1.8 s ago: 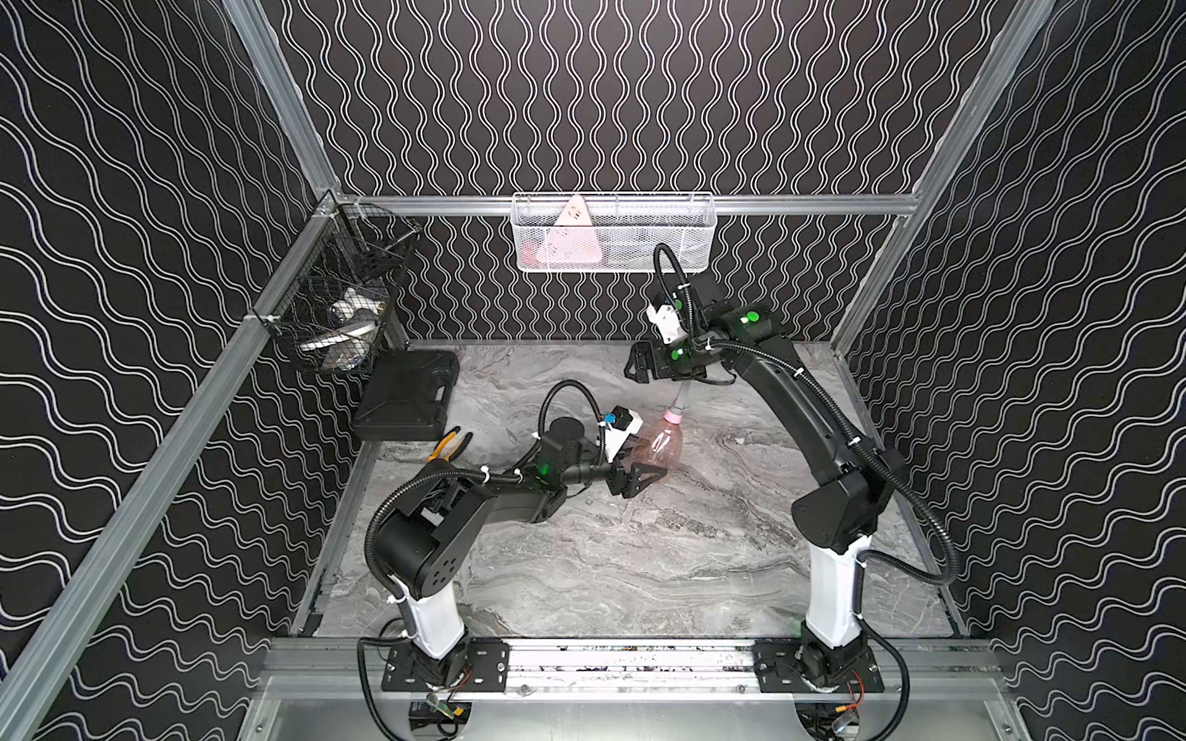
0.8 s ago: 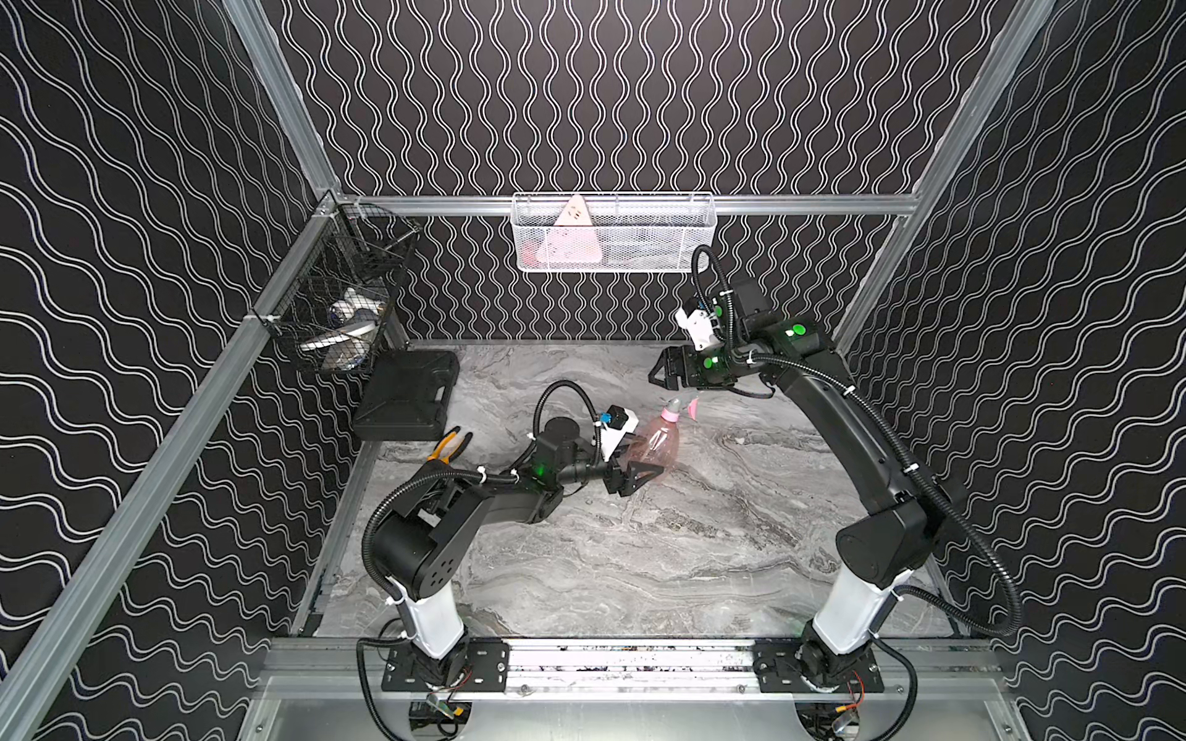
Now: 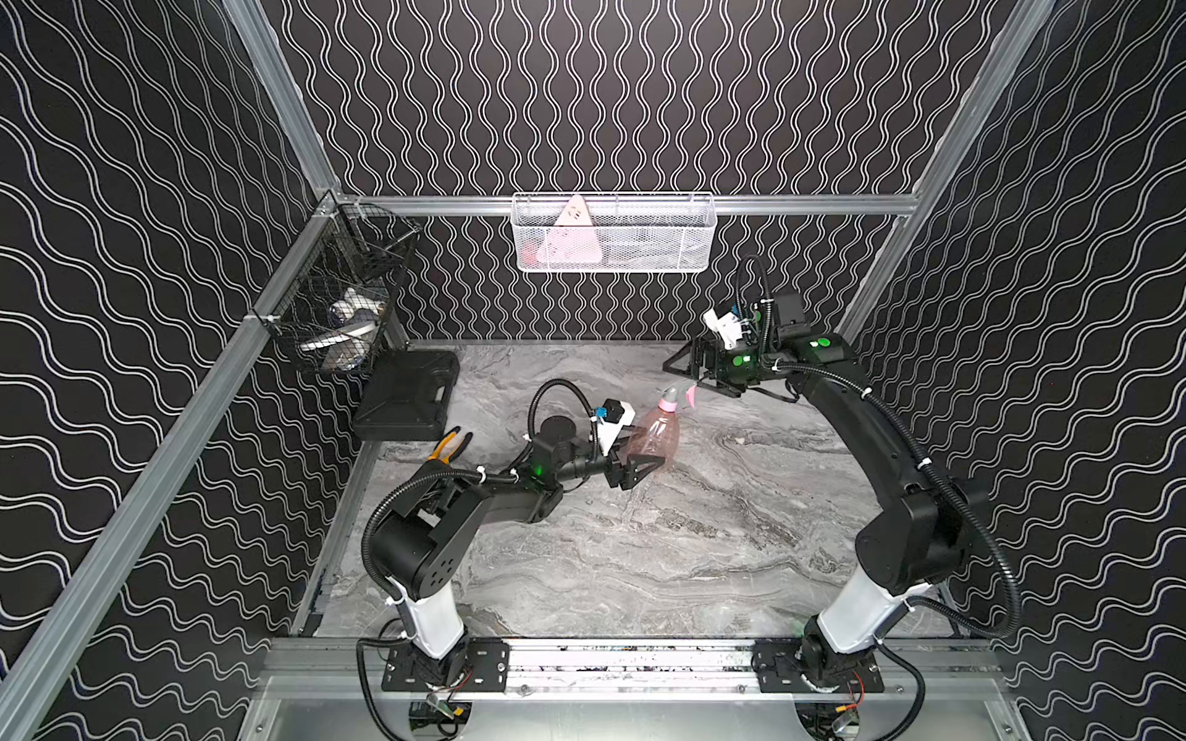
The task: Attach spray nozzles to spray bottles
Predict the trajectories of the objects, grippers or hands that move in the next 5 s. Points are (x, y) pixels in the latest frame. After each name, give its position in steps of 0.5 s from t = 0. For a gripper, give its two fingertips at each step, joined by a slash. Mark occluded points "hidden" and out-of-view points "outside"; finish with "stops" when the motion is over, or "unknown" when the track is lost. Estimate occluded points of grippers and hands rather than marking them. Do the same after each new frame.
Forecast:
robot's right gripper: (665, 367)/(694, 381) (661, 380)/(684, 393) (631, 408)/(659, 414) (611, 393)/(647, 400) (633, 394)/(674, 396) (609, 372)/(651, 376) (617, 346)/(666, 349) (663, 393)/(698, 390) (659, 402)/(683, 400) (655, 400)/(674, 398) (659, 400)/(672, 399)

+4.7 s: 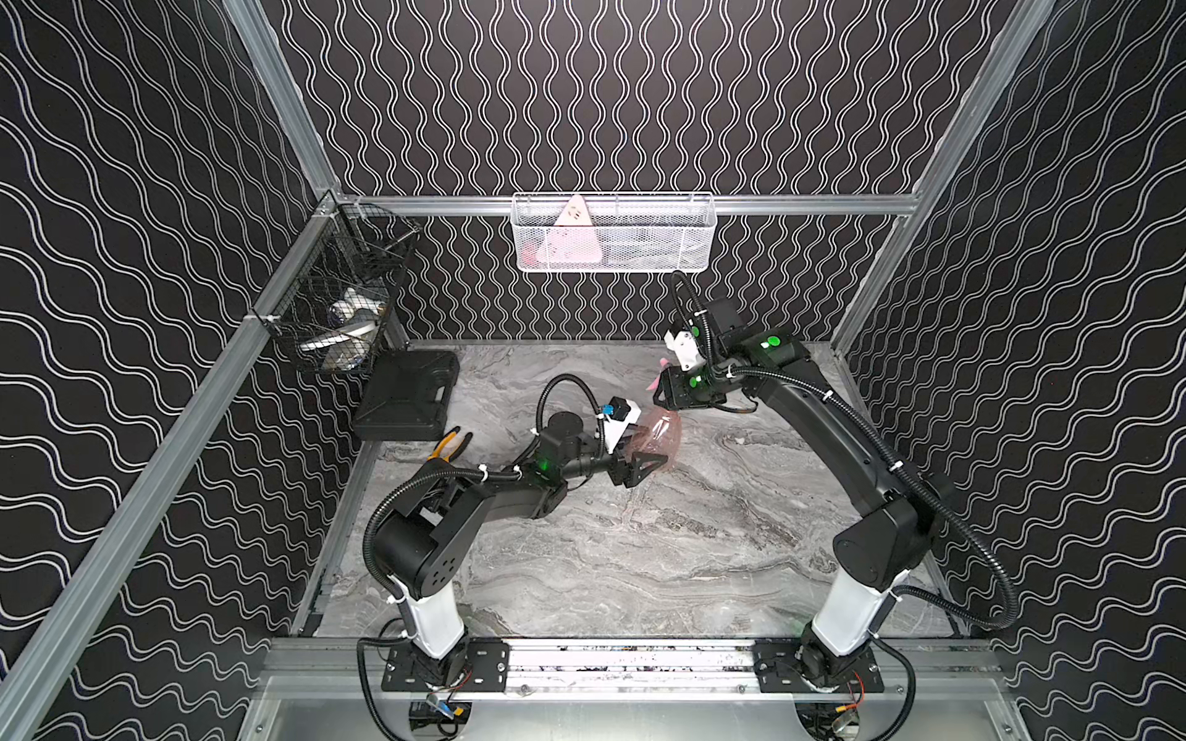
robot's right gripper: (654, 400)/(675, 399) (659, 398)/(673, 398) (668, 401)/(682, 408) (659, 396)/(694, 413) (661, 394)/(699, 393) (656, 395)/(675, 393) (661, 400)/(675, 399) (661, 405)/(672, 405) (659, 405)/(671, 407) (657, 410)/(669, 416) (649, 383)/(702, 392)

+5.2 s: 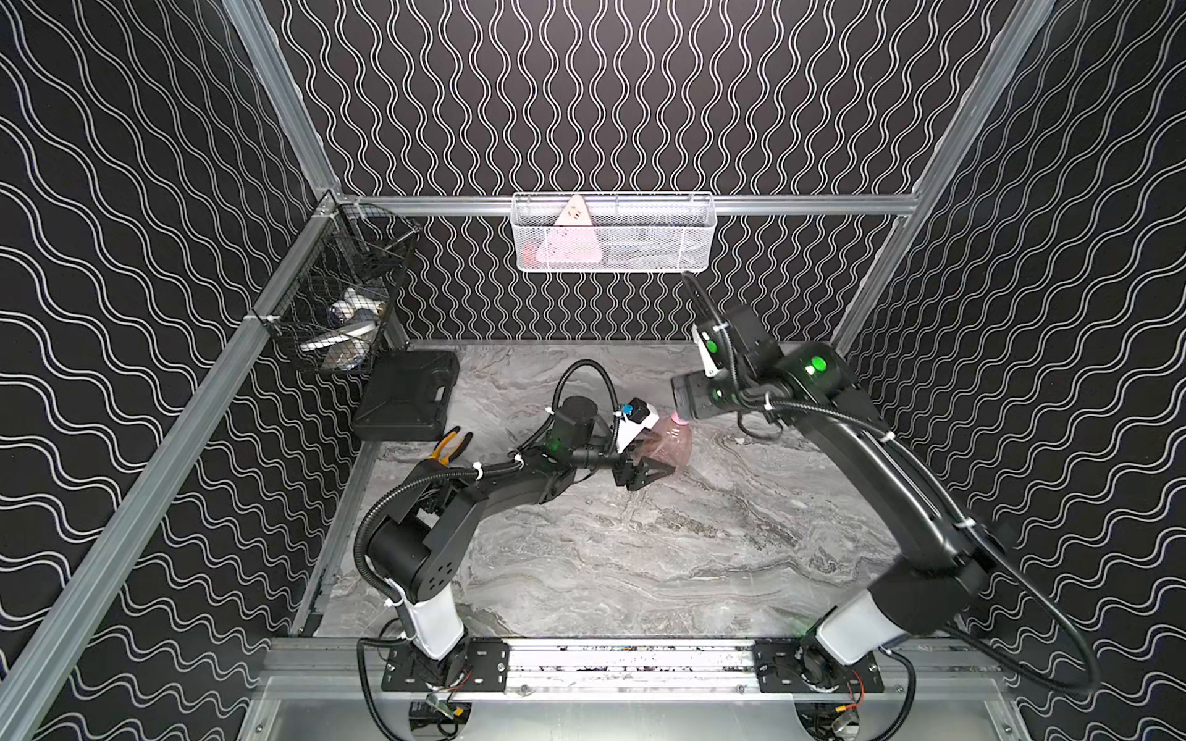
robot's right gripper: (677, 396)/(729, 384) (677, 366)/(714, 356) (678, 392)/(707, 385) (685, 377)/(720, 376) (677, 412)/(702, 414) (665, 413)/(686, 415) (668, 408)/(680, 409) (666, 408)/(679, 412) (673, 413)/(685, 420) (684, 385)/(724, 402) (682, 356)/(712, 354)

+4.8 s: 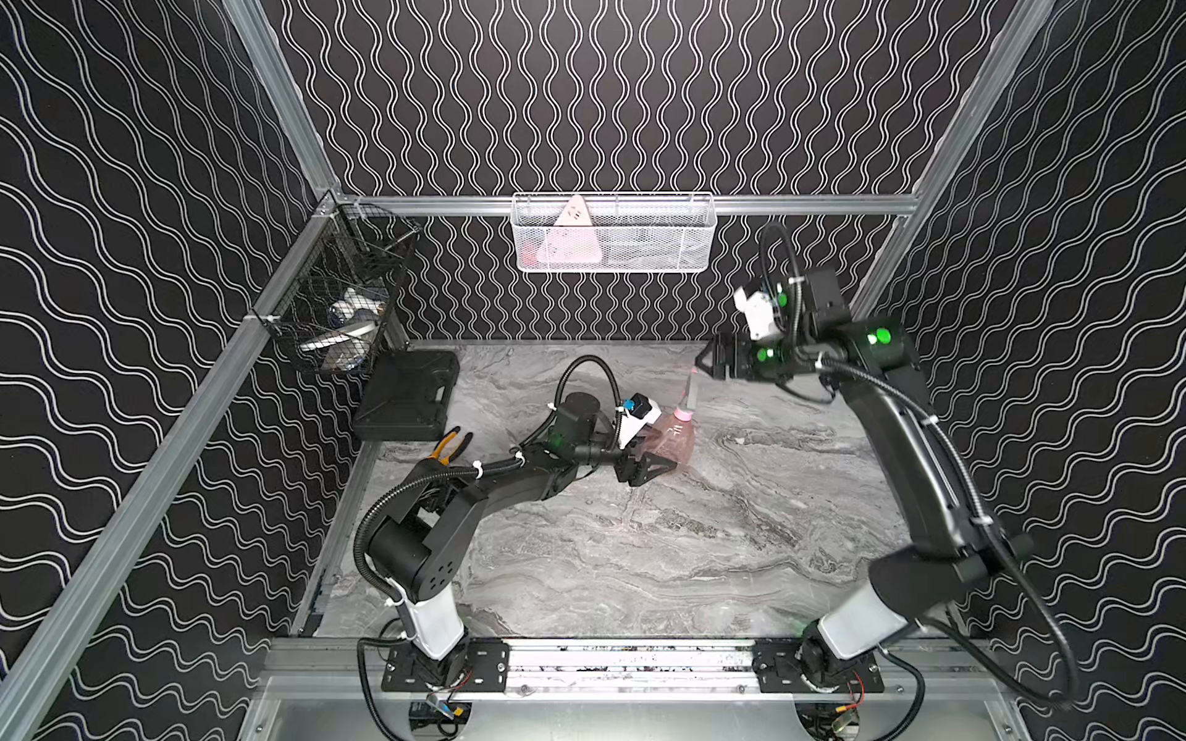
robot's right gripper: (695, 362)/(735, 365) (673, 365)/(697, 366) (659, 380)/(678, 384) (670, 388)/(693, 392) (713, 358)/(747, 364) (718, 357)/(746, 365) (684, 396)/(721, 394) (679, 400)/(700, 401) (676, 401)/(682, 402) (691, 417)/(696, 421) (683, 411)/(707, 432)

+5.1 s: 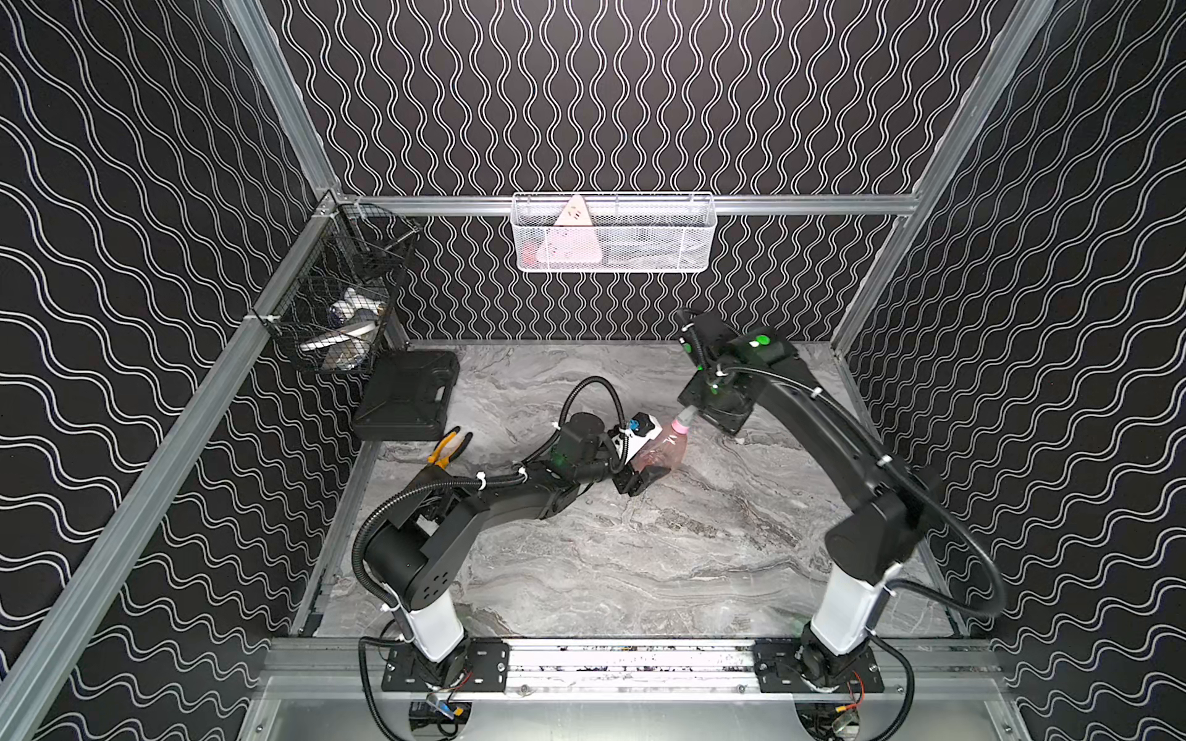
translucent pink spray bottle: (665, 448) (667, 447) (669, 447) (666, 443) (662, 439) (661, 442) (660, 444) (663, 451) (676, 473) (671, 490) (651, 485)
grey and pink spray nozzle: (688, 417) (691, 415) (694, 413) (688, 407) (678, 400) (673, 401) (668, 401) (665, 407) (671, 433) (674, 461) (680, 461)
robot's left gripper: (651, 440)/(668, 469) (659, 437)/(669, 466) (659, 441)/(666, 469) (660, 442)/(664, 468) (659, 438)/(659, 459) (658, 440)/(659, 461) (659, 440)/(658, 462) (654, 439)/(658, 461) (646, 427)/(652, 438) (627, 417)/(636, 424) (579, 427)/(603, 430)
robot's right gripper: (694, 405)/(724, 425) (706, 374)/(735, 376) (687, 376)/(706, 376) (680, 377)/(696, 377) (668, 394)/(681, 391) (658, 403)/(673, 397) (657, 406)/(668, 402) (653, 410)/(665, 405) (668, 427)/(673, 427) (684, 429)/(706, 431) (672, 446)/(703, 461)

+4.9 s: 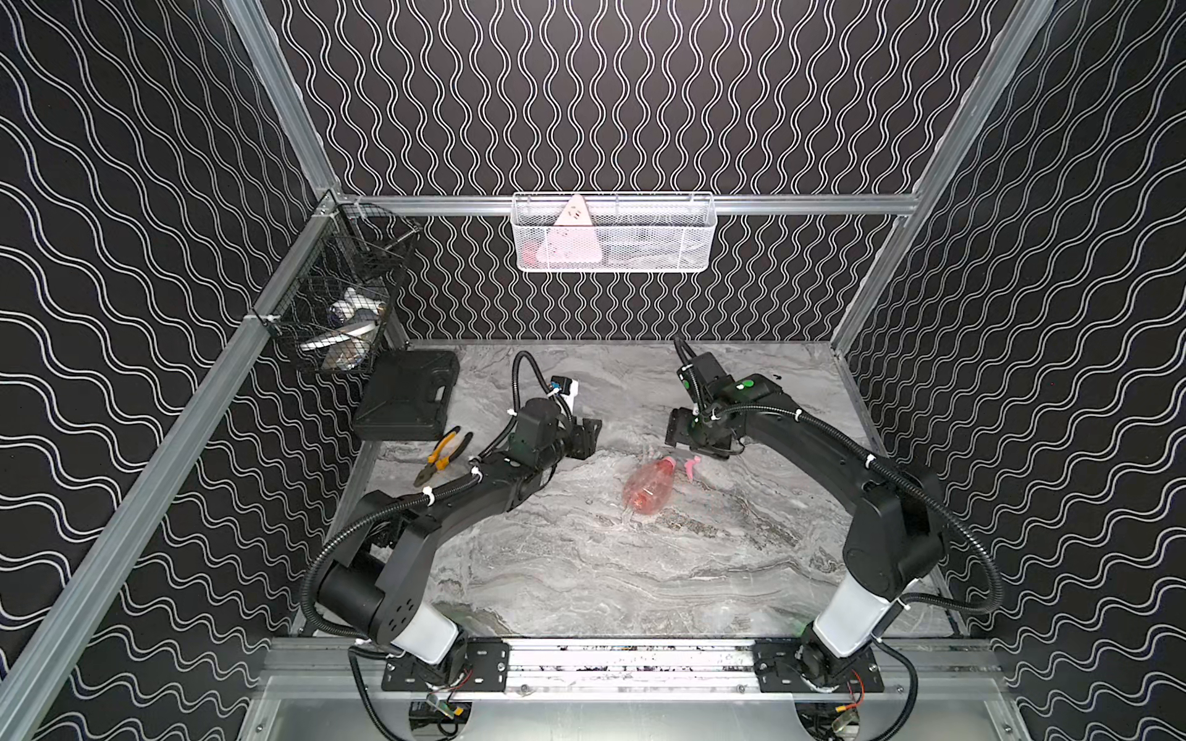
translucent pink spray bottle: (650, 485) (651, 486) (652, 487) (658, 478) (681, 440) (678, 427) (684, 425) (694, 429) stops
grey and pink spray nozzle: (680, 461) (680, 461) (680, 461) (686, 449) (704, 397) (688, 394) (700, 398) (713, 392) stops
robot's left gripper: (577, 420)/(601, 424) (587, 438)/(608, 438) (586, 437)/(608, 438) (584, 436)/(606, 437) (554, 447)/(592, 445) (544, 450)/(585, 446) (540, 446)/(582, 441) (522, 429)/(568, 430) (470, 440)/(517, 446) stops
robot's right gripper: (669, 441)/(703, 450) (668, 444)/(693, 462) (660, 460)/(681, 473) (667, 453)/(677, 458) (687, 385)/(699, 387) (671, 385)/(683, 388) (662, 392)/(699, 401) (669, 399)/(720, 408) (799, 367)/(854, 387) (788, 453)/(835, 470) (768, 443)/(812, 455)

